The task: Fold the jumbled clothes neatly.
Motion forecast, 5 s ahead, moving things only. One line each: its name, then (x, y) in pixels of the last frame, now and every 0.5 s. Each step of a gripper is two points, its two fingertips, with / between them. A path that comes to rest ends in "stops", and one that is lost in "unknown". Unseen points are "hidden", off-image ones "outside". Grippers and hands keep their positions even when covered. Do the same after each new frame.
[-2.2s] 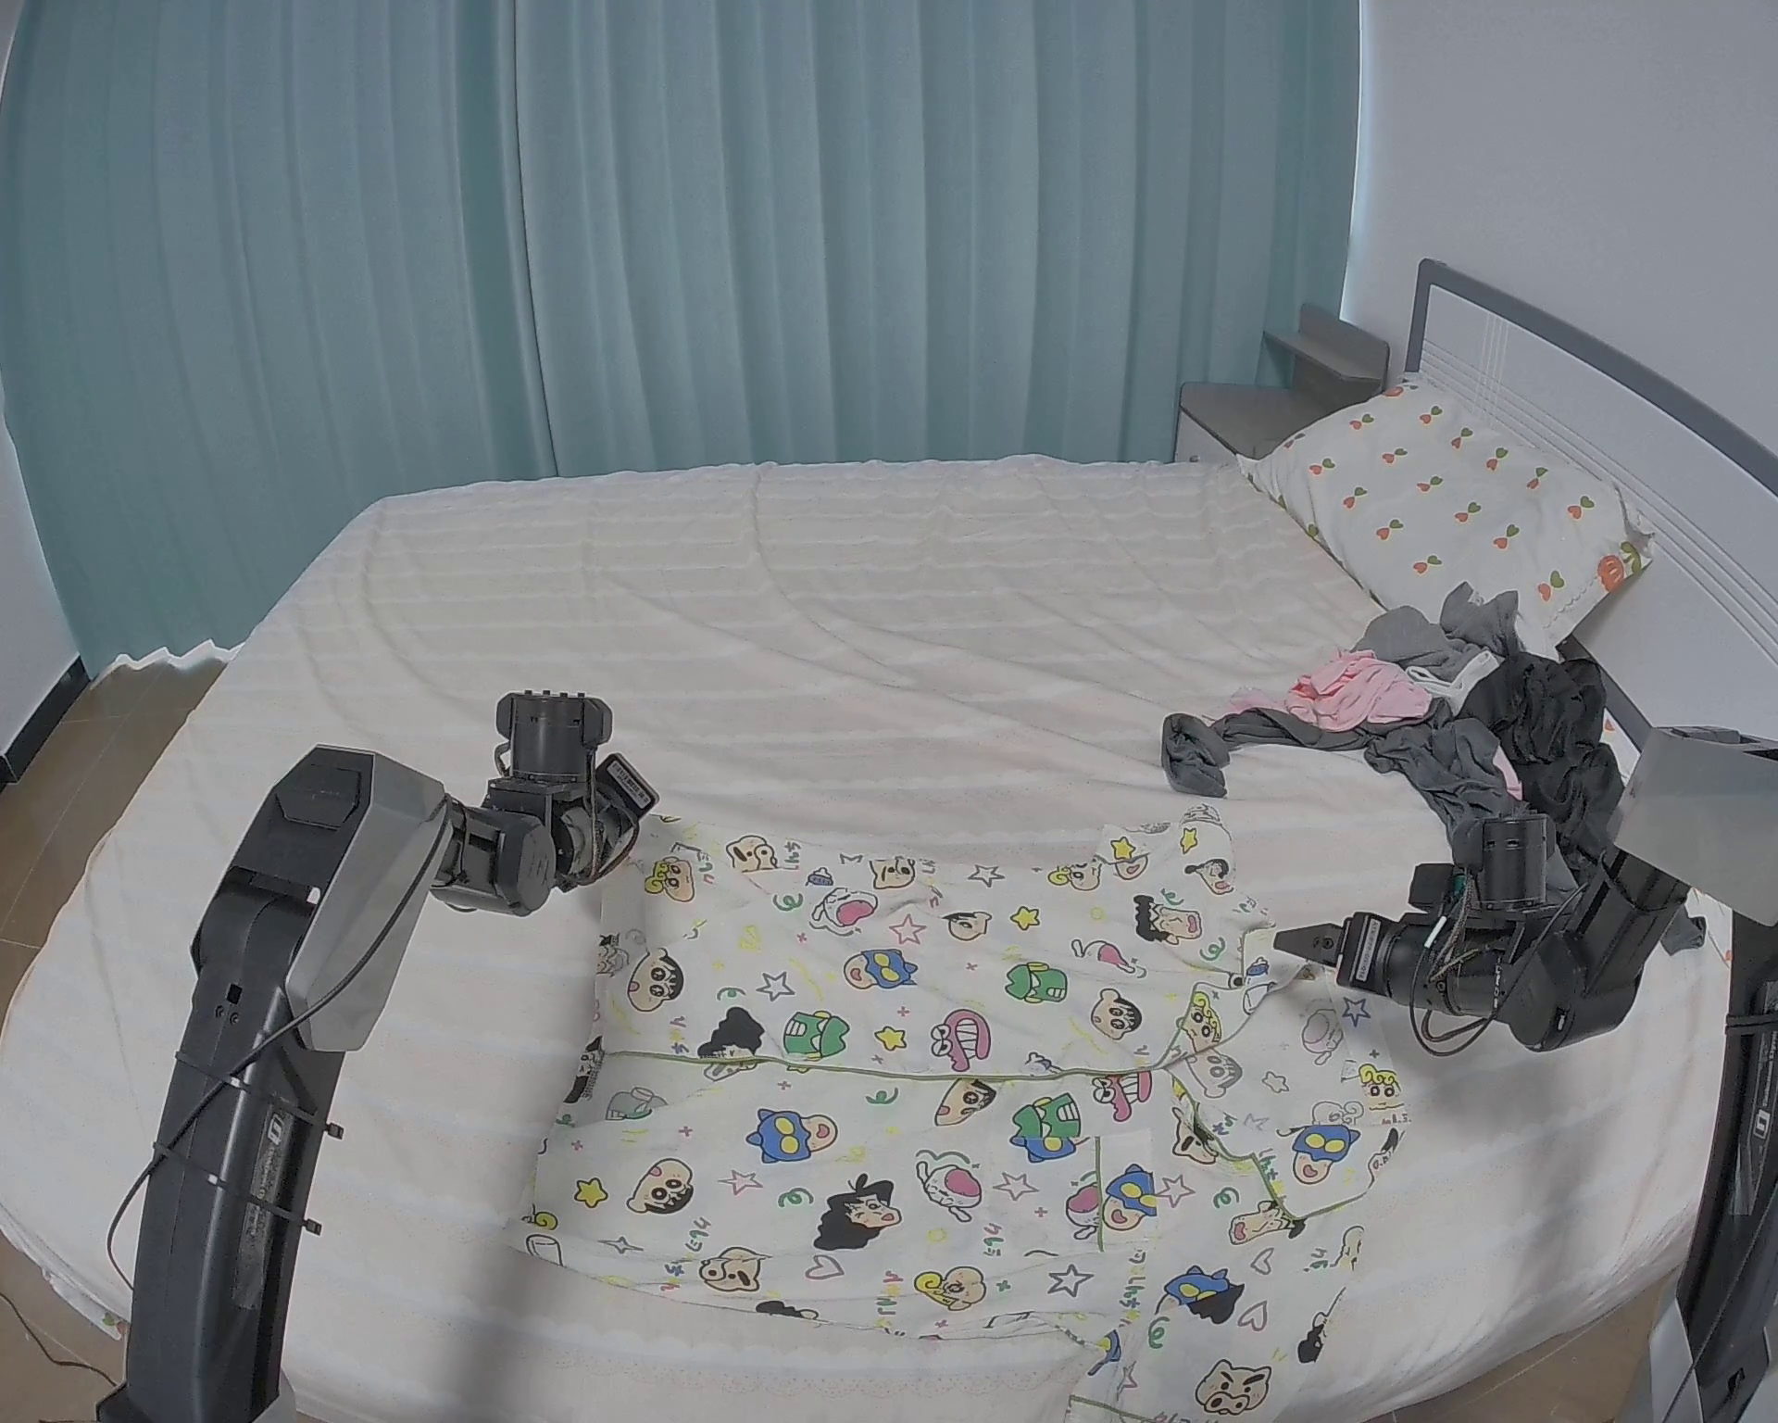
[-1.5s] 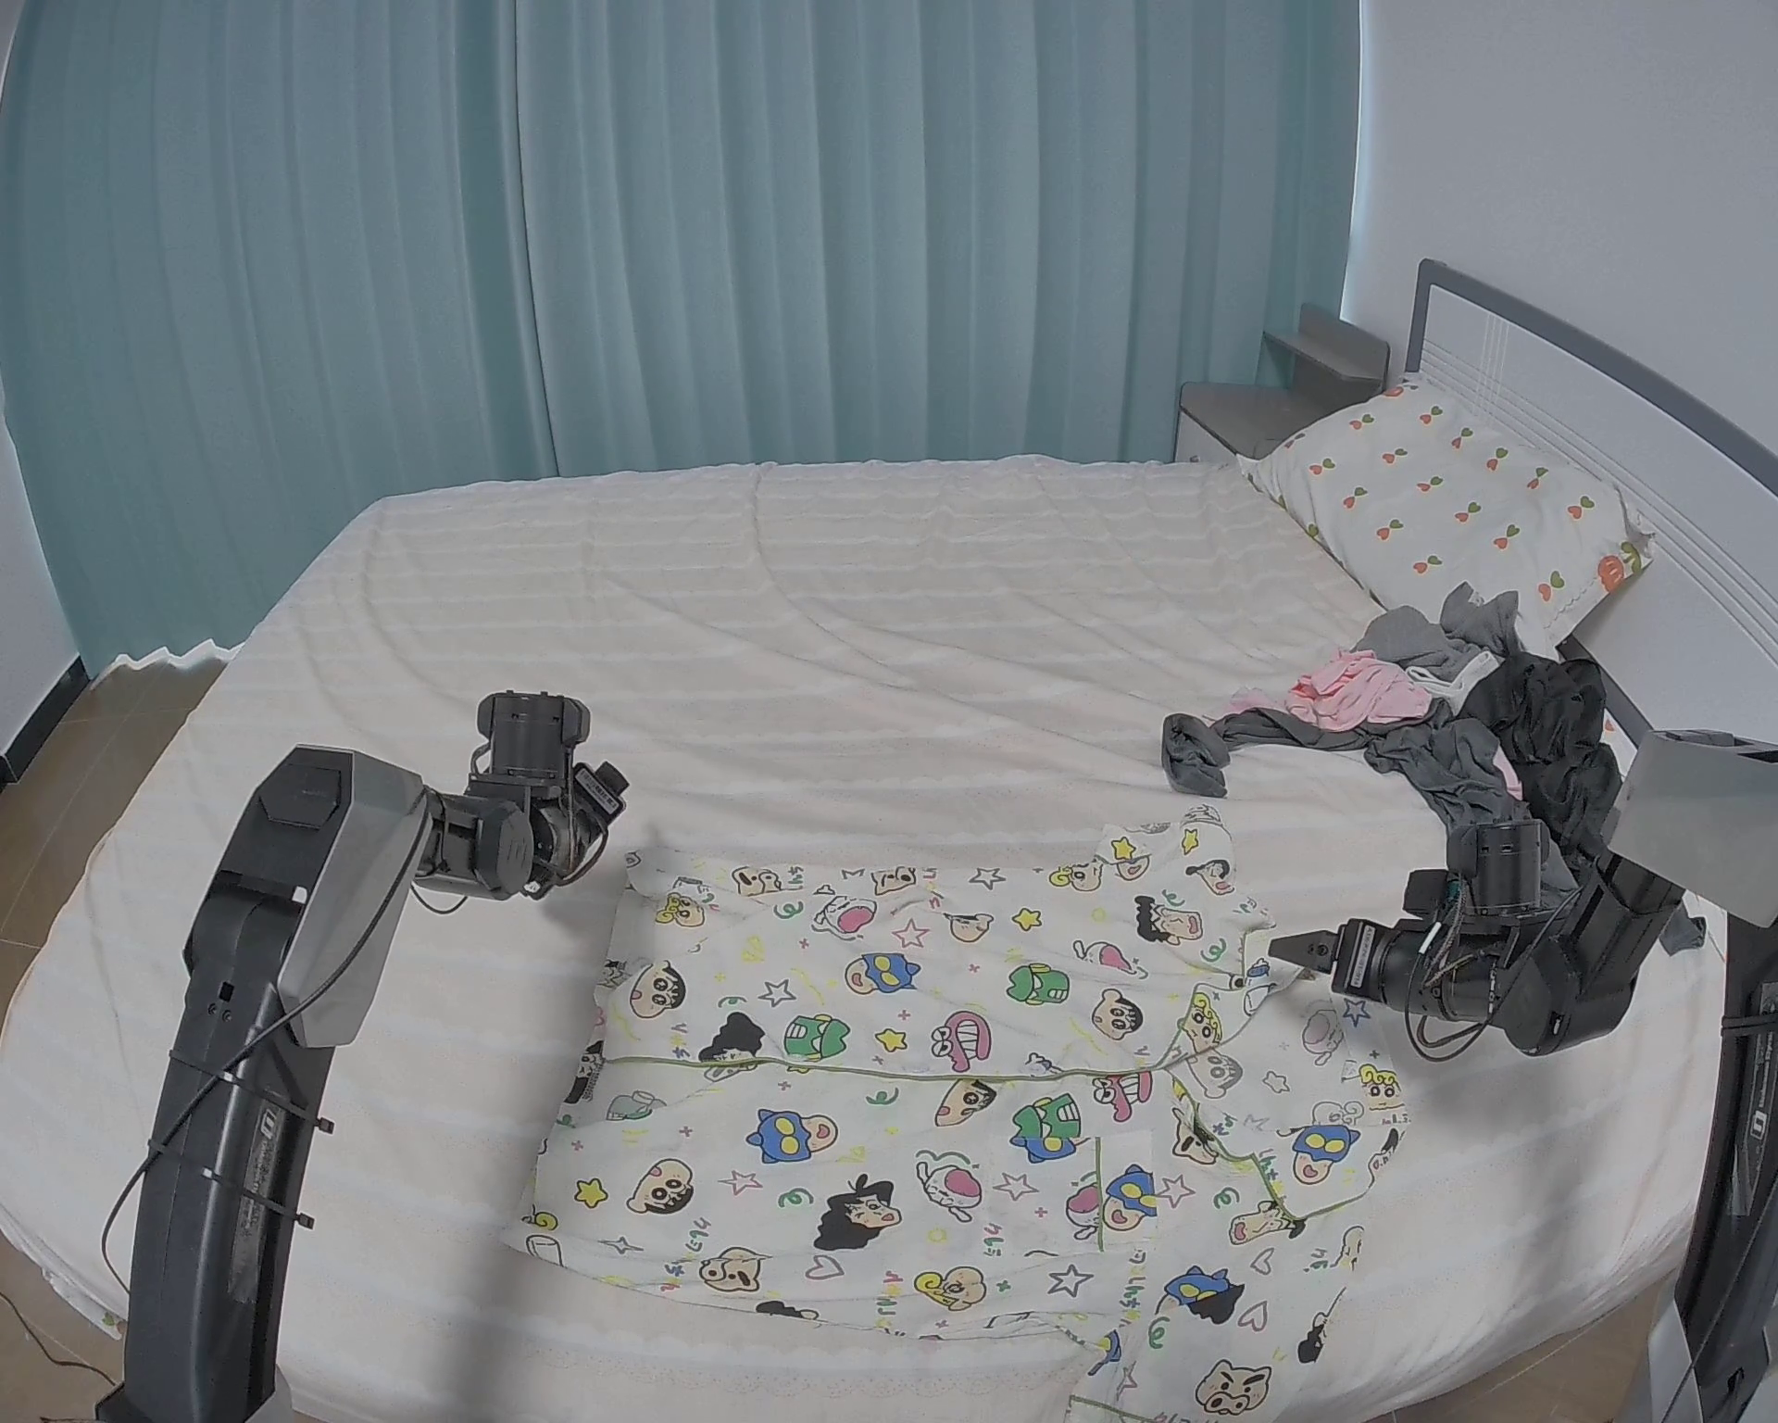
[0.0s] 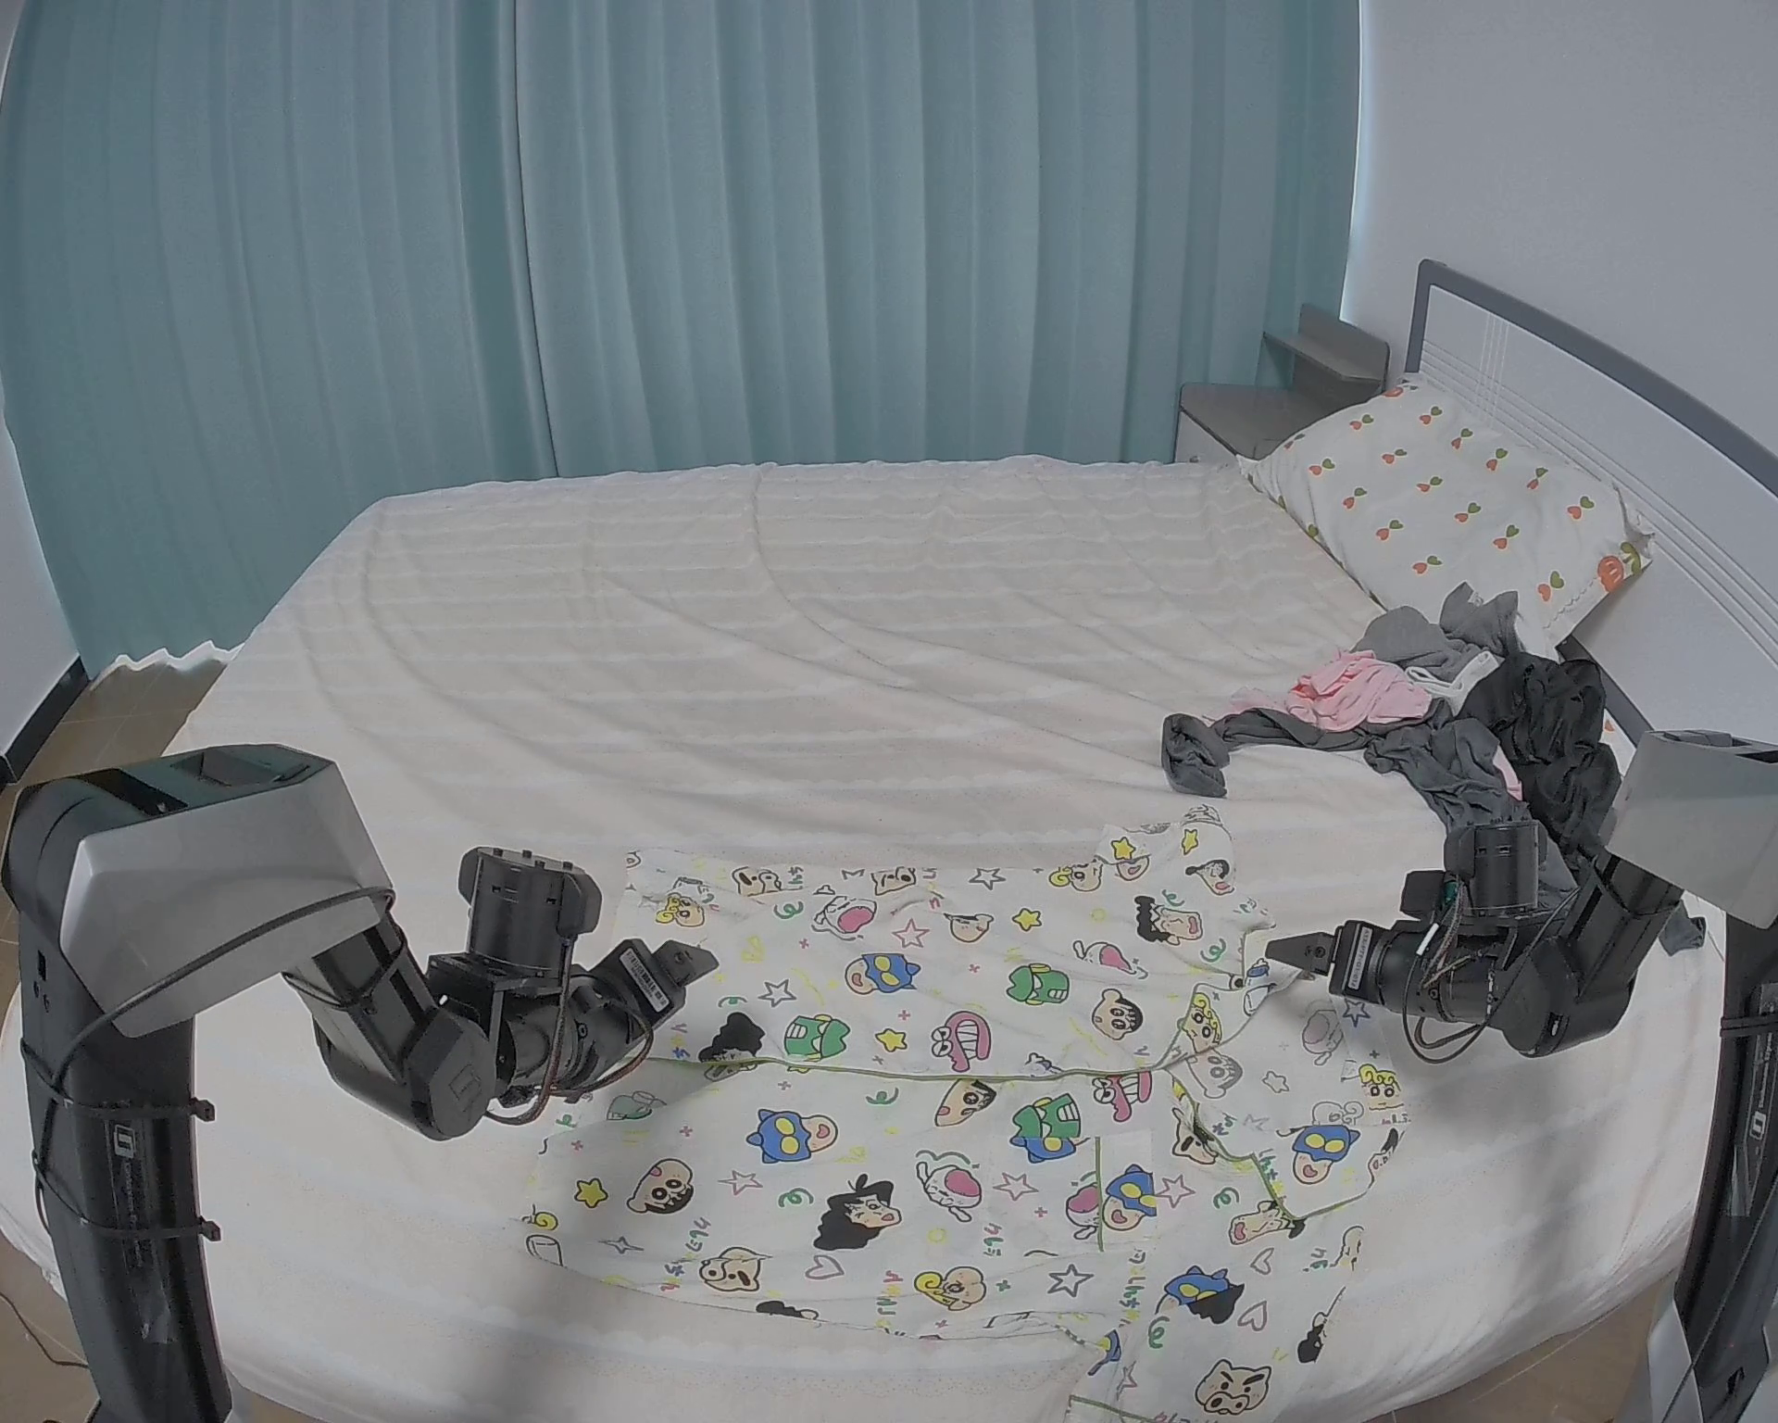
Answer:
robot's left gripper: (622, 1040)/(711, 966) (623, 1057)/(725, 1003) (637, 1056)/(740, 1005) (645, 1082)/(753, 1035) (661, 1052)/(704, 1033) (640, 1051)/(645, 1049) (583, 1032)/(669, 981) (594, 998)/(687, 950) (604, 1014)/(696, 968) (635, 985)/(640, 983) (614, 1013)/(619, 1011)

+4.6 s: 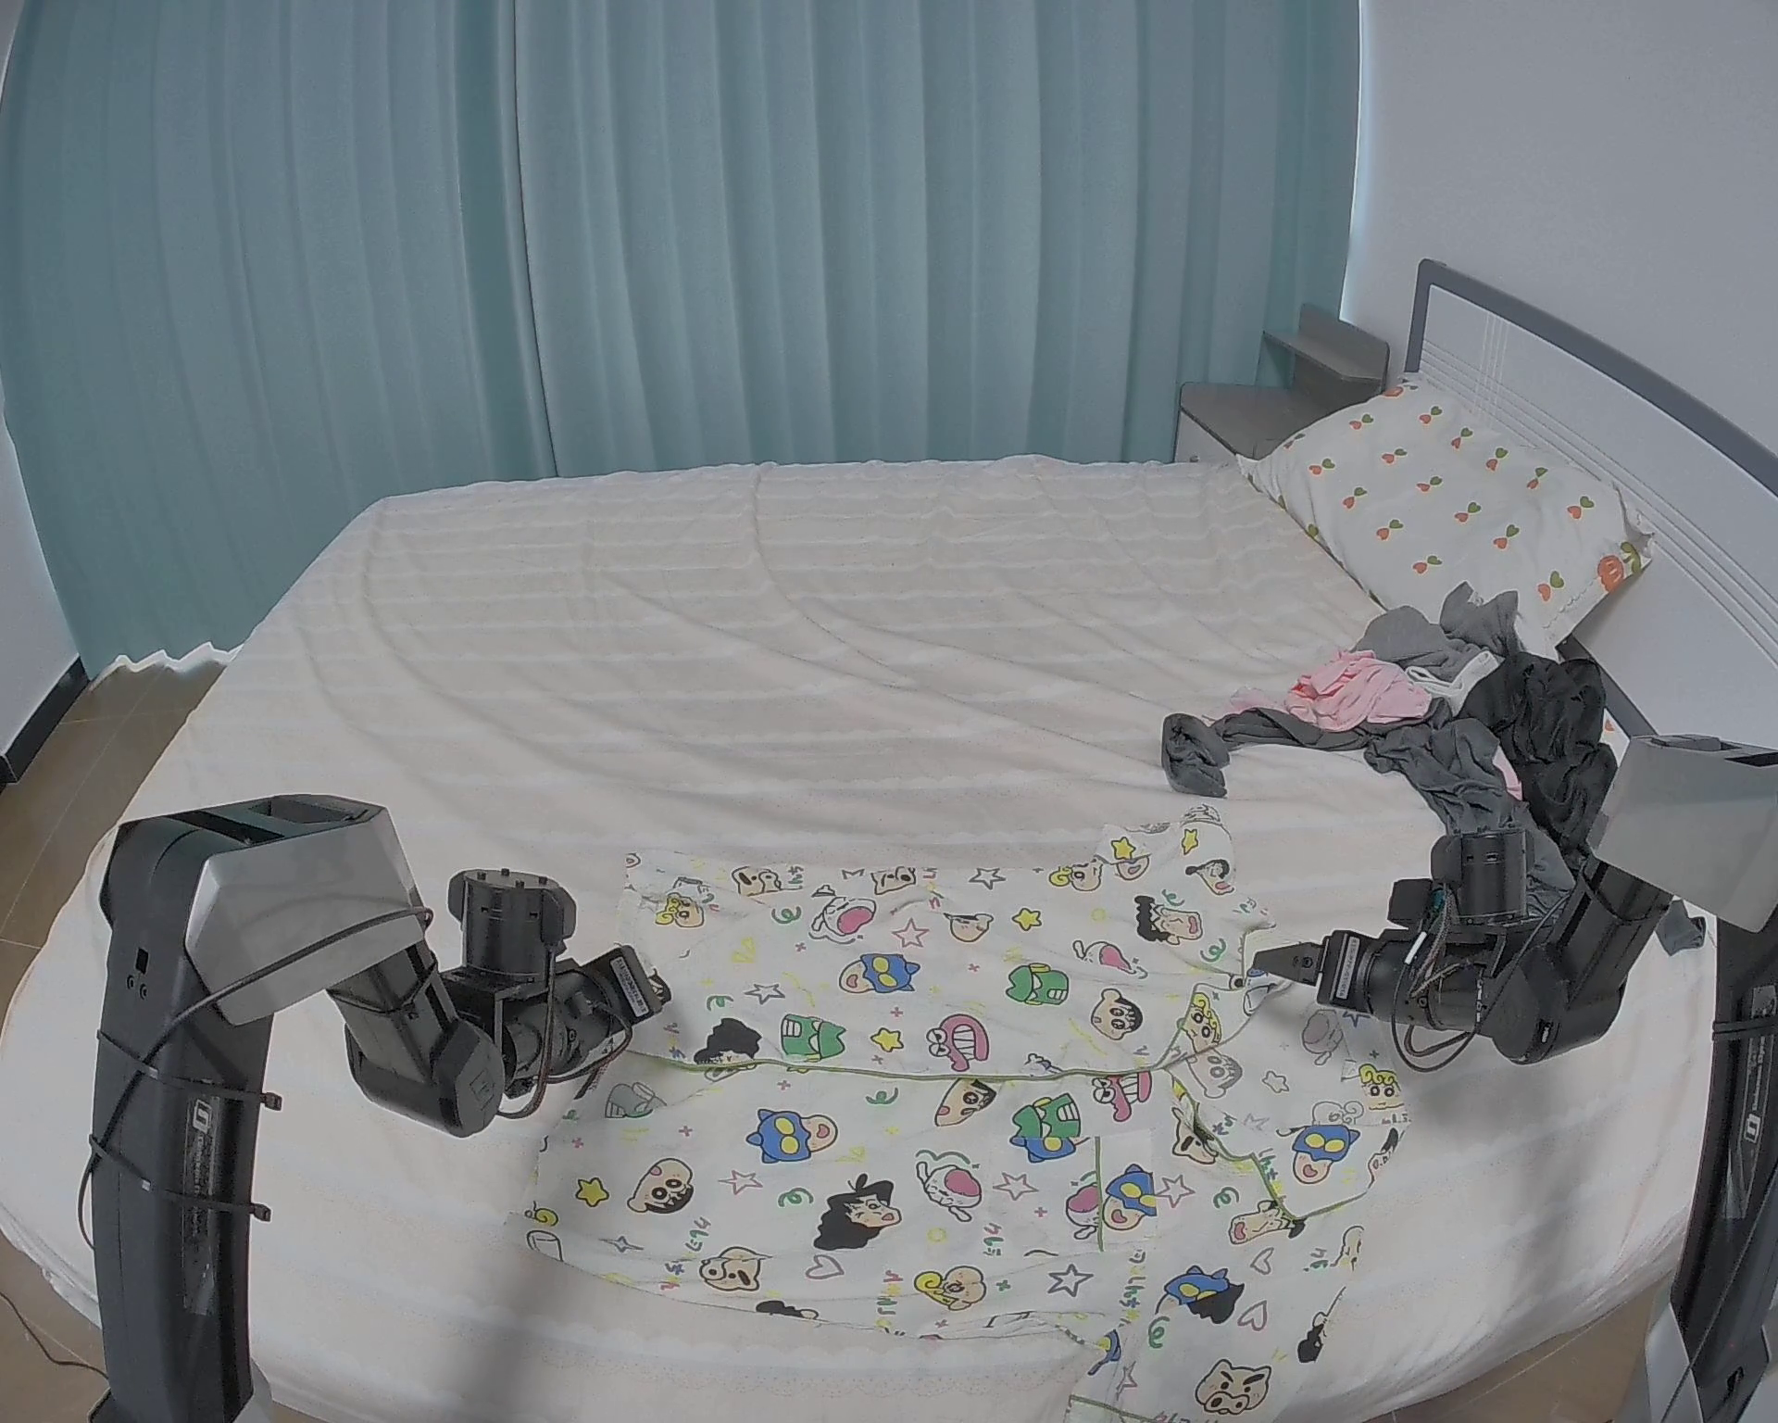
robot's left gripper: (631, 993)/(635, 990) (611, 1020)/(616, 1018) (538, 1036)/(635, 997) (570, 901)/(663, 856) (608, 904)/(700, 873) (604, 885)/(697, 853) (622, 894)/(714, 863) (636, 833)/(641, 832) (619, 810)/(624, 808) (587, 871)/(639, 846) (566, 773)/(649, 706)

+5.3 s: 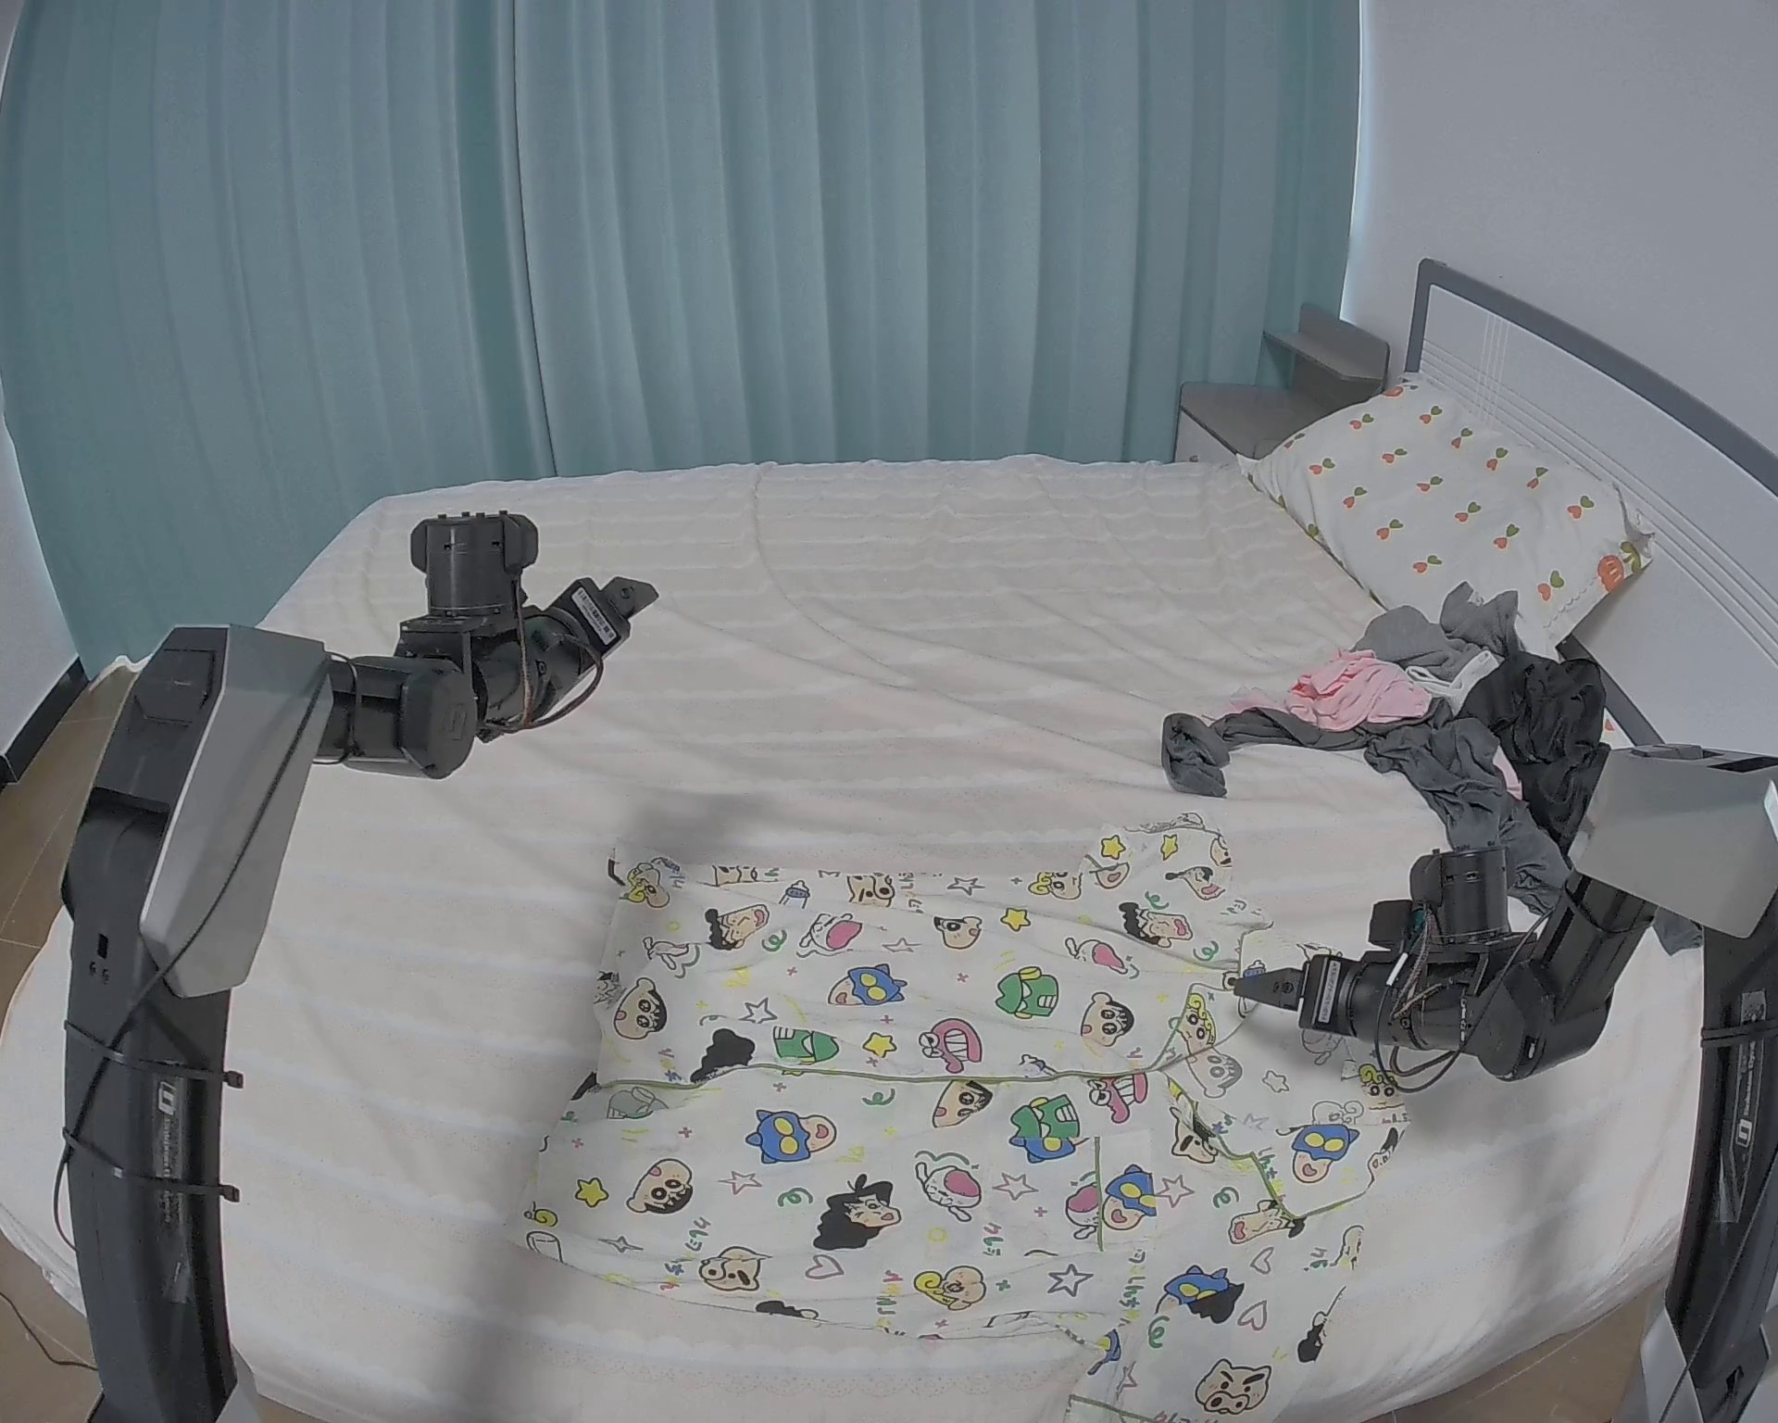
white cartoon-print pajama shirt: (978, 1109) (978, 1109) (978, 1098) (981, 1027) (981, 1012) stops
robot's left gripper: (561, 681)/(643, 607) (557, 831)/(644, 763) (556, 1073)/(631, 992) (524, 1201)/(594, 1116) (527, 1182)/(604, 1103) (557, 1153)/(649, 1094) (562, 1156)/(657, 1103) (559, 1135)/(655, 1088) (595, 1114)/(599, 1112) (567, 1137)/(571, 1135) (567, 1137)/(571, 1135)
robot's right gripper: (1241, 985)/(1325, 1003) (1251, 968)/(1337, 987) (1268, 1035)/(1358, 1069) (1285, 1111)/(1384, 1149) (1275, 1113)/(1376, 1149) (1266, 1141)/(1375, 1172) (1261, 1153)/(1369, 1185) (1261, 1155)/(1369, 1187) (1252, 1164)/(1356, 1197) (1223, 1227)/(1329, 1244) (1176, 1204)/(1279, 1218)

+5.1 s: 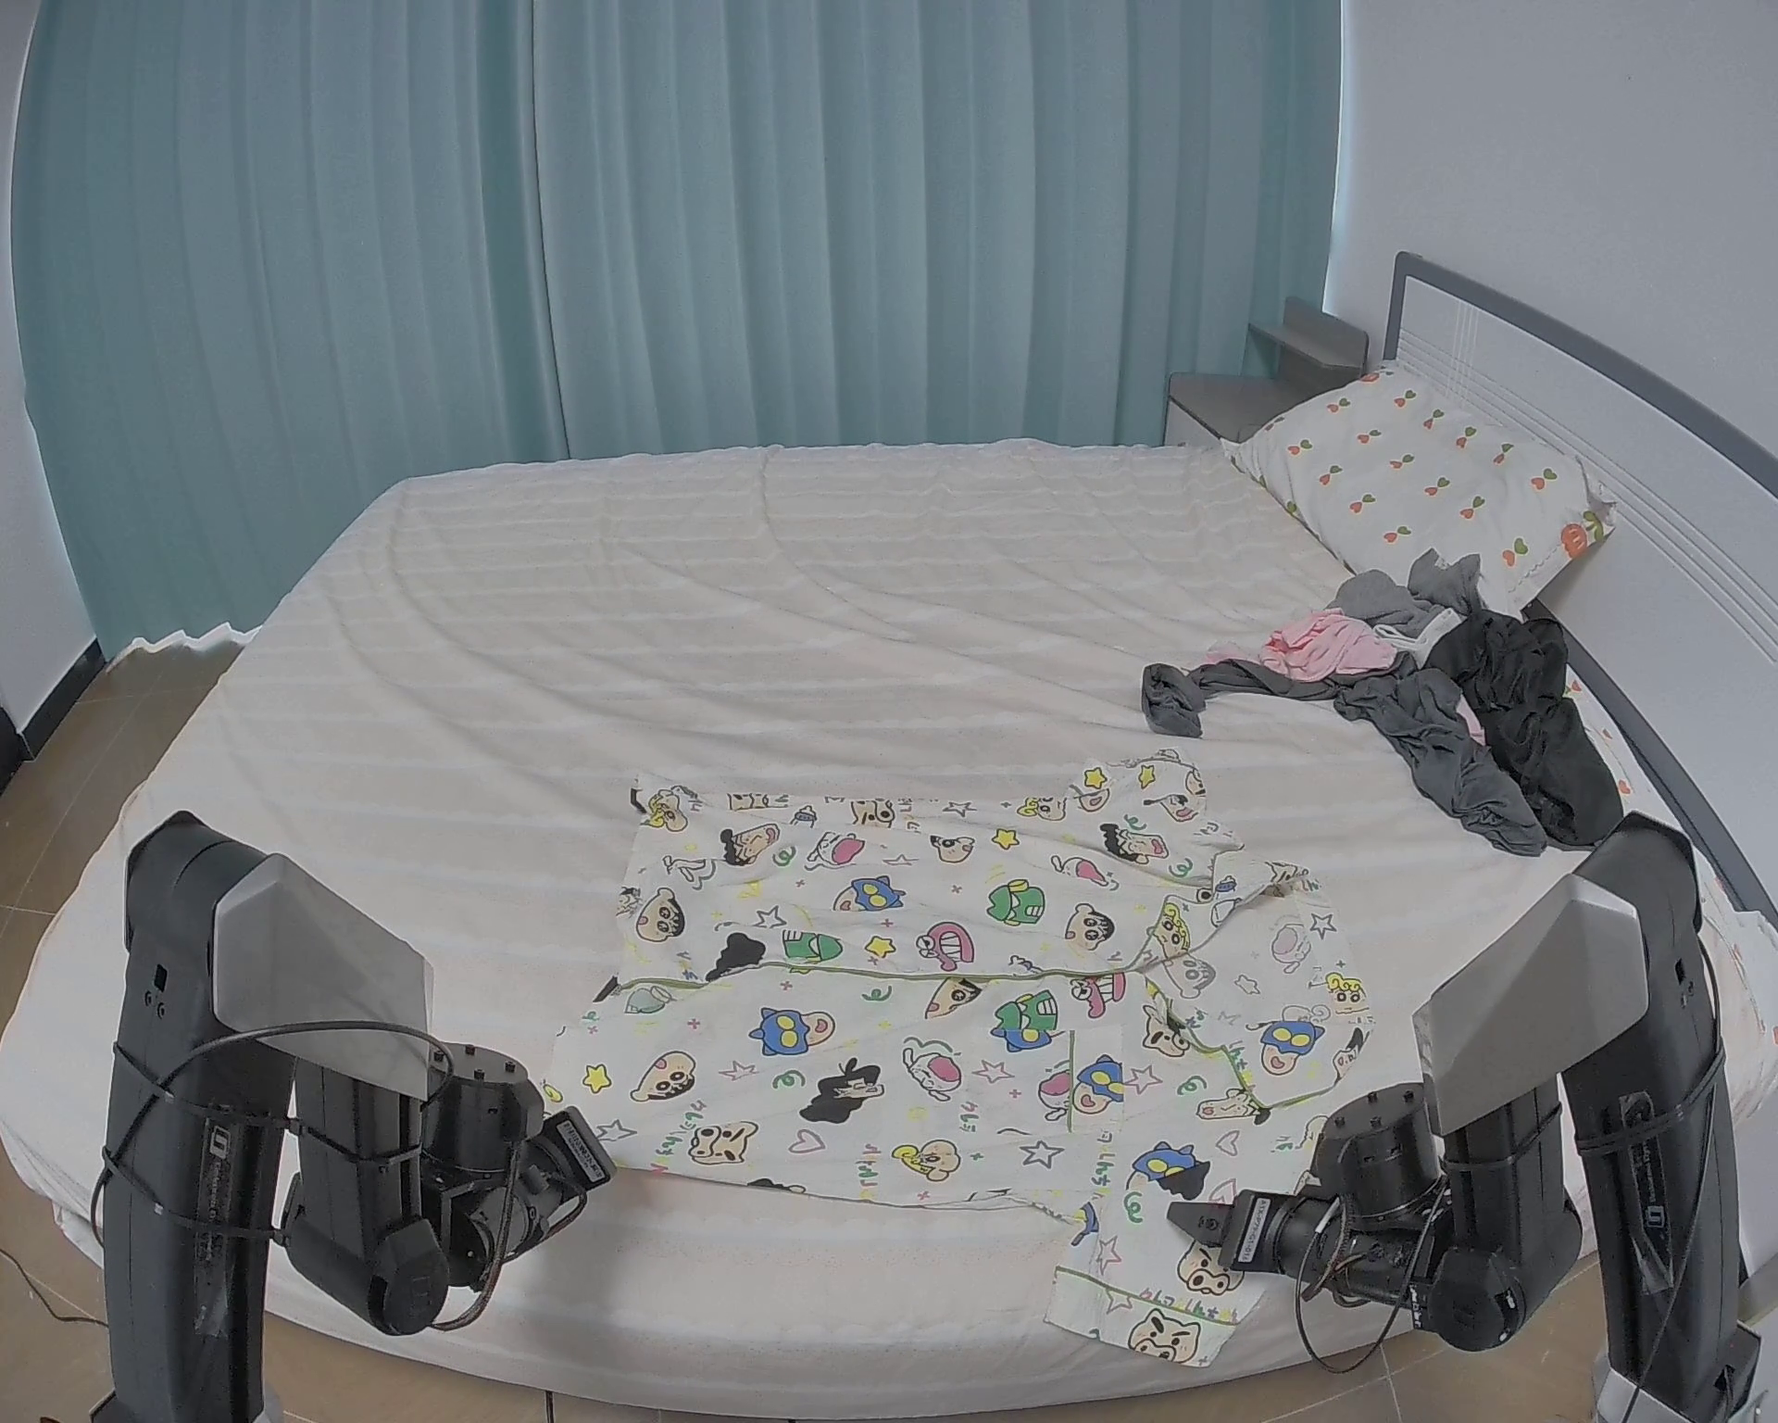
robot's left gripper: (567, 1137)/(571, 1135) (564, 1157)/(568, 1156) (561, 1208)/(566, 1208) (561, 1225)/(566, 1225) (560, 1218)/(566, 1217) (550, 1226)/(555, 1225) (532, 1226)/(537, 1225) (488, 1144)/(492, 1142) (519, 1133)/(530, 1130) (498, 1149)/(599, 1147) (547, 1166)/(643, 1170)
robot's right gripper: (1182, 1208)/(1272, 1218) (1249, 1224)/(1254, 1224) (1283, 1249)/(1288, 1248) (1246, 1264)/(1299, 1256) (1165, 1258)/(1264, 1237) (1249, 1260)/(1255, 1258) (1283, 1267)/(1289, 1265) (1210, 1275)/(1312, 1252) (1204, 1273)/(1302, 1256) stops

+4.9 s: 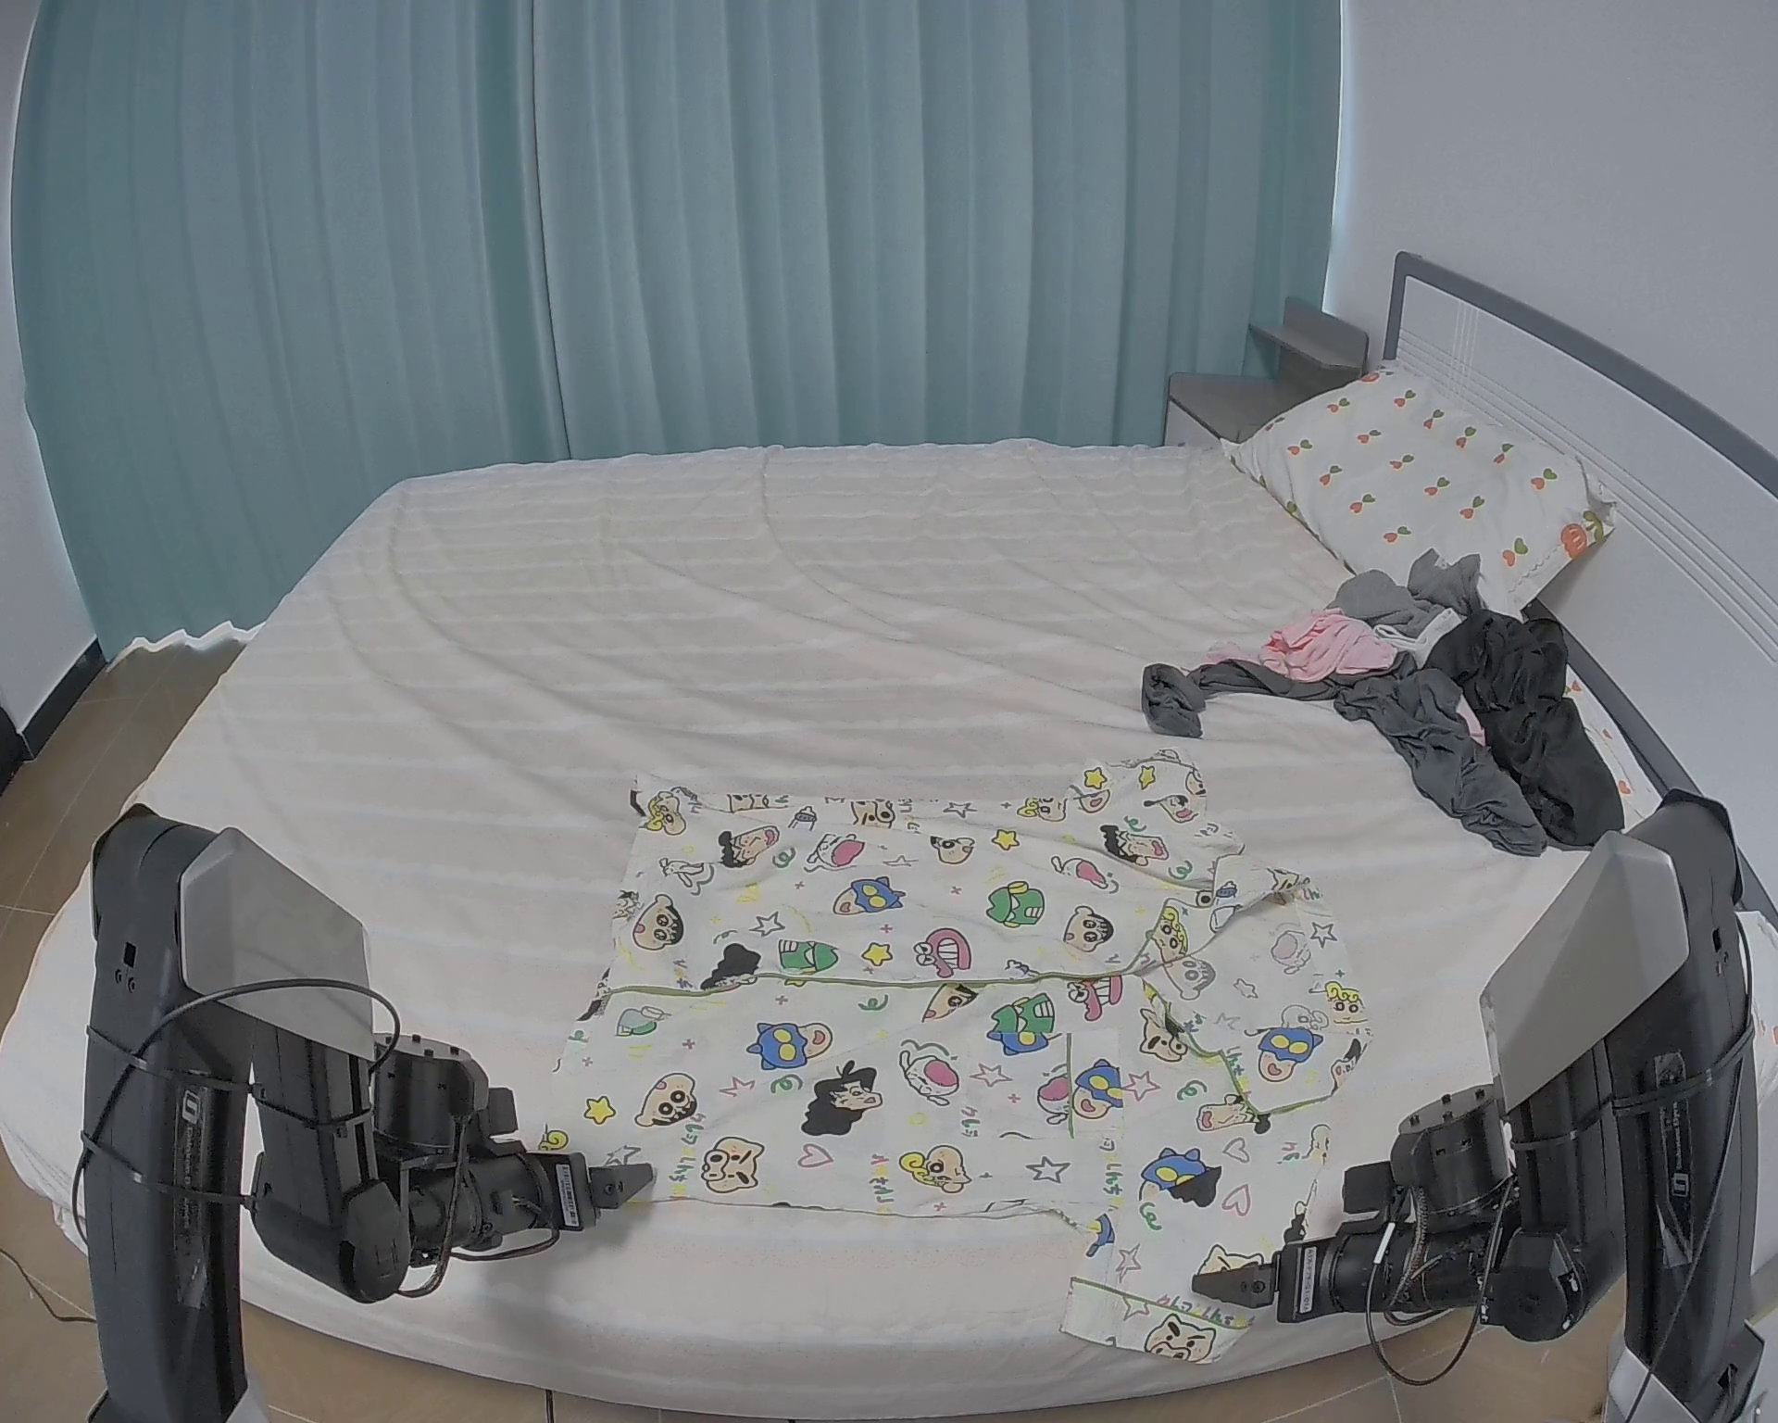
robot's left gripper: (541, 1170)/(647, 1174) (582, 1159)/(587, 1158) (612, 1119)/(617, 1118) (609, 1130)/(614, 1128) (594, 1156)/(599, 1155) (572, 1150)/(577, 1149) (526, 1136)/(623, 1099) (546, 1123)/(646, 1100) (525, 1143)/(631, 1127) (526, 1142)/(635, 1127) (604, 1143)/(612, 1142)
robot's right gripper: (1200, 1281)/(1298, 1263) (1197, 1286)/(1295, 1267) (1162, 1277)/(1261, 1265) (1201, 1268)/(1214, 1266) (1218, 1287)/(1223, 1287) (1229, 1285)/(1234, 1285) (1226, 1288)/(1231, 1287) stops

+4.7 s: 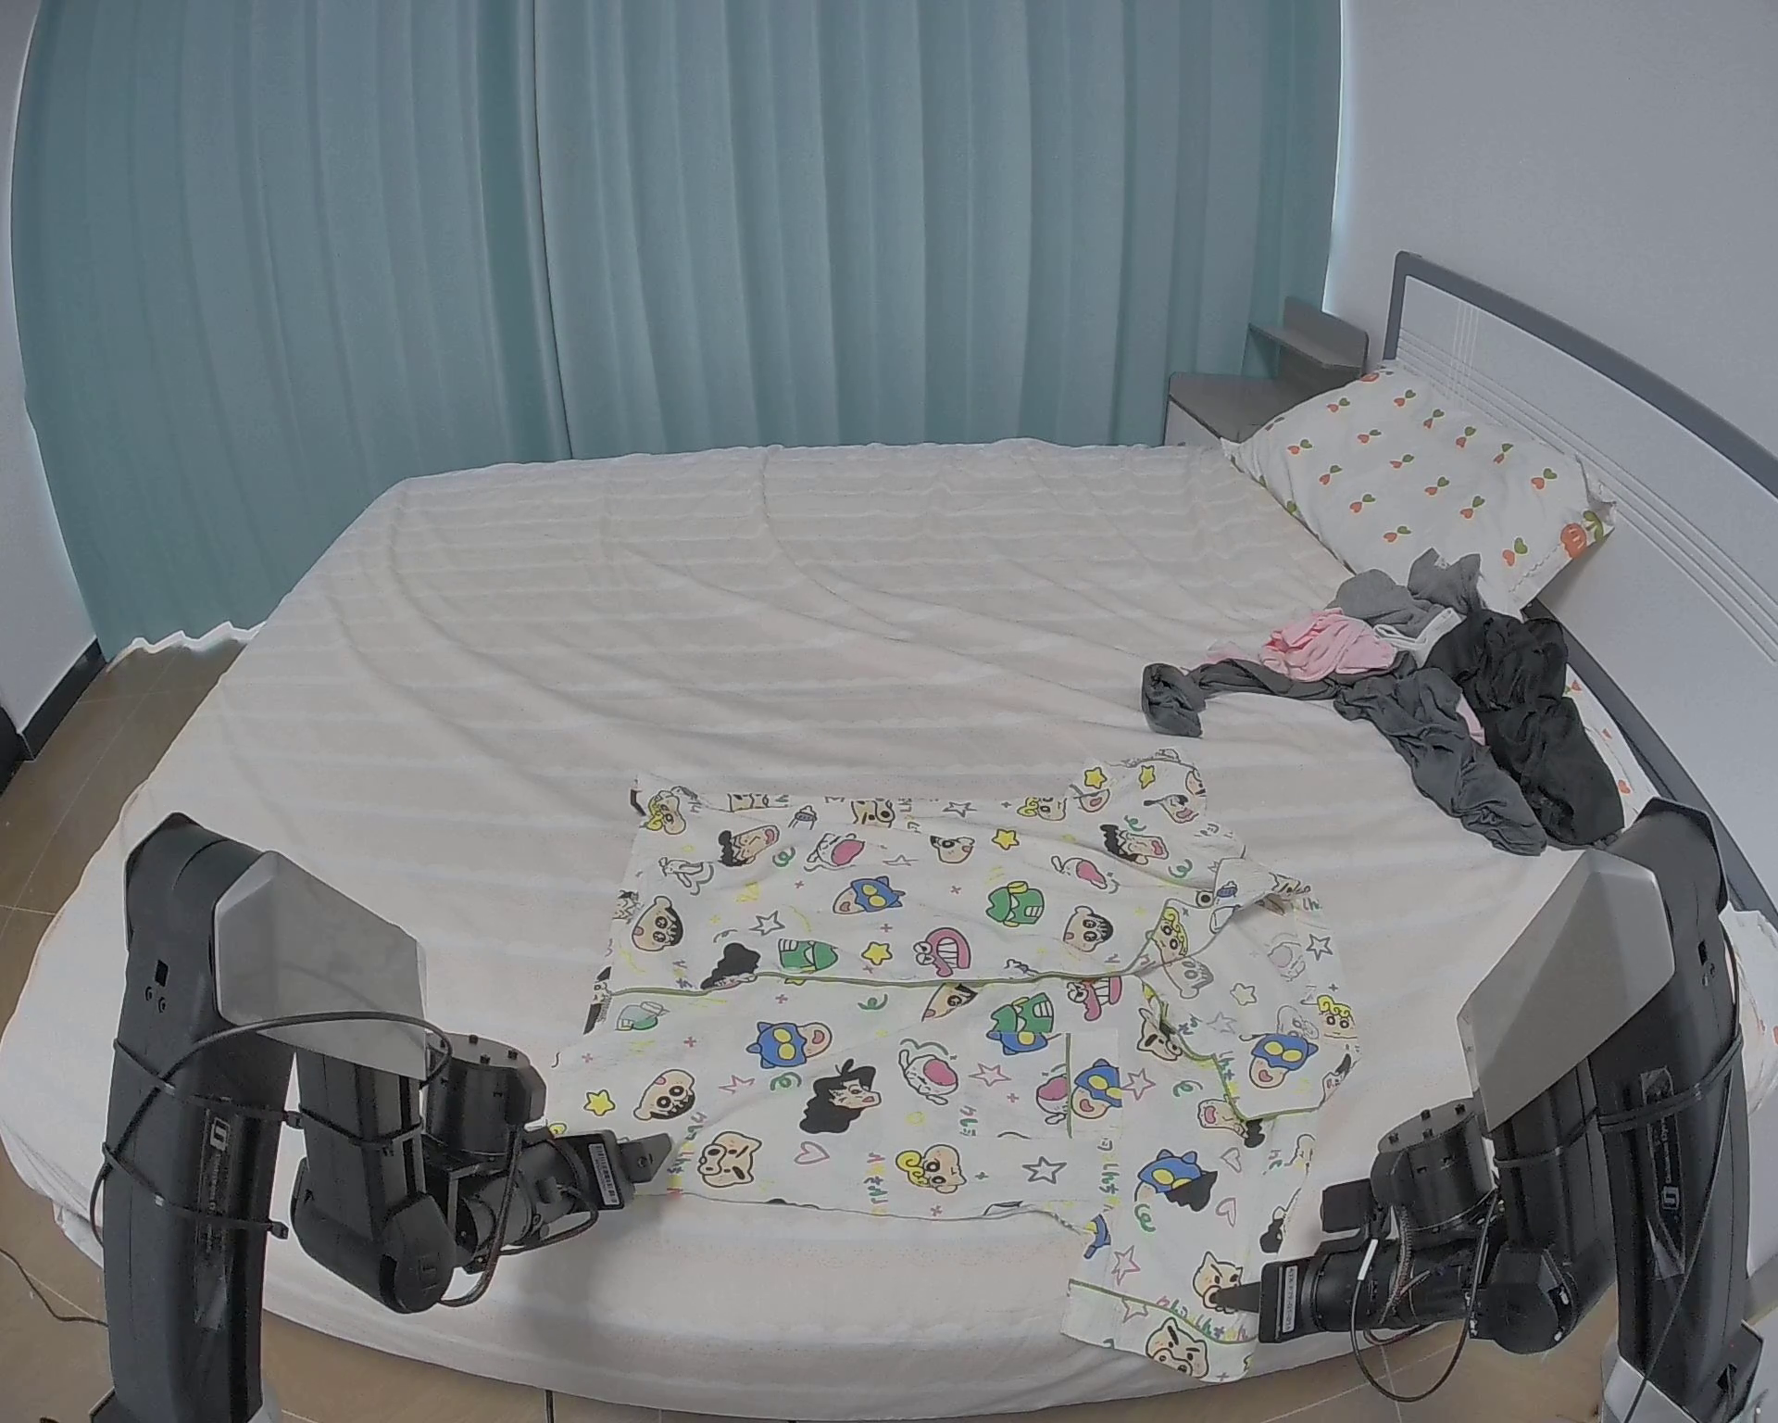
white cartoon-print pajama shirt: (972, 1023) (970, 1023) (965, 1025) (960, 1030) (959, 1034) (966, 1024) (978, 1001) (983, 962) (967, 942) stops
robot's left gripper: (558, 1154)/(661, 1144) (597, 1136)/(603, 1135) (577, 1151)/(583, 1150) (567, 1180)/(574, 1179) (577, 1198)/(583, 1198) (594, 1090)/(600, 1089) (599, 1035)/(605, 1034) (606, 959)/(612, 957) (625, 930)/(630, 928) (647, 935)/(652, 932) (597, 949)/(690, 897)
robot's right gripper: (1223, 1299)/(1227, 1298) (1222, 1300)/(1227, 1300) (1224, 1297)/(1229, 1296) (1244, 1325)/(1249, 1324) (1241, 1289)/(1246, 1288) (1245, 1230)/(1250, 1230) (1250, 1122)/(1255, 1122) (1260, 1030)/(1264, 1031) (1261, 919)/(1265, 921) (1254, 865)/(1258, 867) (1225, 867)/(1299, 900)

